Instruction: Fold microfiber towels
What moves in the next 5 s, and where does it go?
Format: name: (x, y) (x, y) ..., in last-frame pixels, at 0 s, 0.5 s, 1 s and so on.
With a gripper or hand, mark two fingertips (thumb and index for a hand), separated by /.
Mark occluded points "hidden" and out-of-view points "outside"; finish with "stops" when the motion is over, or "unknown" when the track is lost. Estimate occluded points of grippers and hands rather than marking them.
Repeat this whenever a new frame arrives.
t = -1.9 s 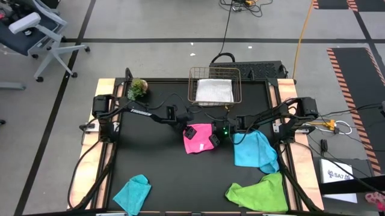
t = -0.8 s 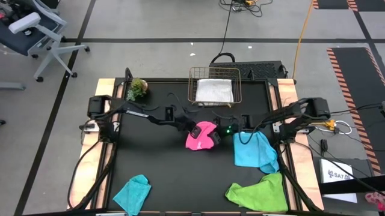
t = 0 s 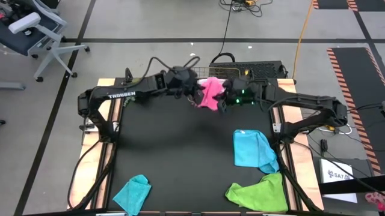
pink microfiber towel: (211, 93) (214, 84) (215, 86) (215, 91) (215, 90) (215, 90) (213, 90) (211, 90) stops
left gripper: (200, 95)/(199, 93) (203, 87)/(202, 85) (203, 88)/(202, 86) (203, 91)/(202, 89) (205, 90)/(203, 88) (205, 90)/(203, 89) (203, 91)/(201, 88) (202, 92)/(198, 87) (204, 86)/(199, 81) (194, 96)/(190, 90) (183, 105)/(180, 99)
right gripper: (217, 99)/(218, 97) (224, 90)/(225, 87) (226, 91)/(227, 88) (226, 95)/(227, 92) (225, 94)/(226, 91) (222, 92)/(224, 89) (218, 92)/(220, 89) (216, 93)/(220, 87) (219, 90)/(223, 84) (222, 91)/(226, 85) (220, 89)/(224, 83)

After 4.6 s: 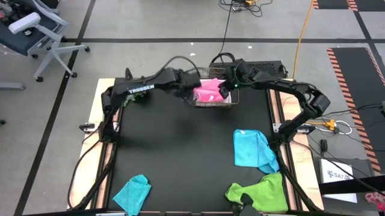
left gripper: (192, 99)/(188, 93) (181, 107)/(178, 101) (170, 114)/(169, 108) (164, 113)/(163, 108) (164, 112)/(162, 106) (164, 112)/(162, 106) (164, 112)/(162, 107) (164, 112)/(162, 107) (164, 112)/(162, 107) (172, 106)/(168, 101) (189, 101)/(183, 101)
right gripper: (223, 92)/(227, 85) (219, 89)/(223, 82) (216, 85)/(220, 80) (213, 87)/(217, 81) (212, 87)/(215, 83) (214, 84)/(216, 82) (220, 87)/(222, 84) (220, 91)/(223, 86) (218, 92)/(221, 85) (222, 91)/(225, 83) (239, 87)/(240, 78)
hand on the right: outside outside outside outside outside outside (248, 211)/(250, 203) (245, 212)/(246, 206) (241, 214)/(243, 210) outside outside

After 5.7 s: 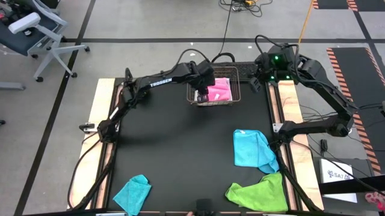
pink microfiber towel: (215, 90) (215, 90) (215, 90) (210, 96) (208, 98) stops
wire basket: (214, 86) (214, 86) (214, 86) (208, 92) (205, 94) stops
folded white towel: (214, 91) (214, 91) (214, 91) (208, 97) (205, 99) stops
left gripper: (201, 100)/(199, 95) (198, 97)/(196, 91) (195, 103)/(194, 101) (190, 111)/(189, 109) (194, 108)/(193, 103) (198, 104)/(196, 97) (196, 105)/(195, 98) stops

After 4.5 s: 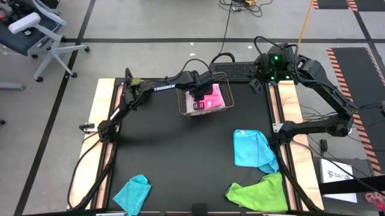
left gripper: (199, 106)/(197, 100) (196, 105)/(195, 100) (194, 108)/(193, 103) (193, 109)/(192, 104) (195, 109)/(193, 104) (192, 109)/(189, 103) (182, 108)/(177, 103) (171, 107)/(165, 102) (160, 108)/(153, 102) (156, 109)/(148, 103) (156, 109)/(149, 103)
right gripper: (253, 90)/(250, 80) (253, 90)/(250, 80) (253, 90)/(250, 80) (253, 90)/(250, 80) (253, 90)/(250, 80) (247, 93)/(244, 83) (231, 100)/(229, 91) (216, 106)/(214, 98) (212, 110)/(210, 102) (213, 108)/(211, 100) (212, 105)/(210, 97)

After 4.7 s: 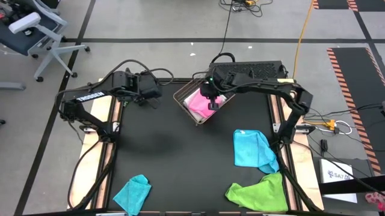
pink microfiber towel: (204, 103) (204, 103) (204, 104) (205, 104) (205, 104) (205, 102) (210, 105) stops
hand on the right: outside outside outside (214, 214)/(216, 209) (217, 215)/(220, 211) (217, 212)/(217, 203) (223, 214)/(225, 210) outside outside outside outside

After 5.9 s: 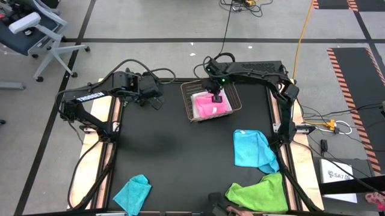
blue microfiber towel: (254, 151) (254, 151) (254, 151) (254, 151) (254, 151) (254, 151) (254, 151) (254, 151) (250, 150) (246, 149) (243, 148)
left gripper: (158, 109)/(150, 104) (158, 109)/(150, 104) (158, 109)/(150, 104) (161, 113)/(151, 109) (166, 120)/(153, 117) (172, 125)/(155, 124) (184, 125)/(167, 120) (198, 137)/(183, 127) (192, 133)/(177, 125) (186, 130)/(171, 122) (183, 128)/(167, 121)
right gripper: (217, 98)/(215, 92) (220, 101)/(219, 95) (222, 98)/(221, 92) (230, 101)/(228, 93) (243, 109)/(240, 99) (253, 119)/(250, 107) (254, 134)/(252, 123) (244, 136)/(247, 127) (240, 137)/(242, 131) (236, 138)/(238, 134) (233, 139)/(235, 136)
hand on the right: (229, 214)/(229, 208) (232, 213)/(233, 206) (236, 212)/(237, 203) outside outside outside outside outside outside outside outside

